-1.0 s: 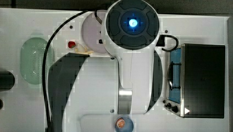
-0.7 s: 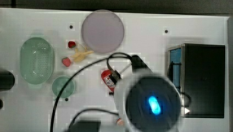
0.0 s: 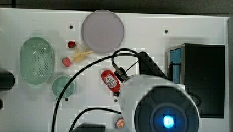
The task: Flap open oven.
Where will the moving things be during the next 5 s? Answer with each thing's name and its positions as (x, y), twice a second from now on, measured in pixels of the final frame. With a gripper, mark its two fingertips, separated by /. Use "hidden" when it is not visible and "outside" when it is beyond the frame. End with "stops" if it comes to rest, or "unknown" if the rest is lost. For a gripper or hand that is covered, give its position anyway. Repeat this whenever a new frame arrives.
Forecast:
blue oven door: (175, 75) (175, 75) (175, 75) (175, 75) (175, 75) (175, 75) (175, 75) (170, 75) (165, 75) (158, 75) (154, 74)
gripper: (135, 92)/(126, 81) (139, 88)/(133, 82) (164, 83)/(156, 80) (184, 84)/(177, 82) (188, 78)/(182, 77) (181, 79)/(175, 79) (182, 79)/(176, 78) (179, 76)/(173, 77) (166, 74)/(160, 74) (148, 75)/(143, 75) (143, 77)/(138, 78)

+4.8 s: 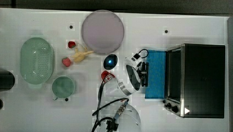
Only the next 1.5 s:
gripper: (144, 77)/(140, 77) (142, 77)/(138, 77) (139, 74)/(134, 73) (126, 65)/(121, 62)

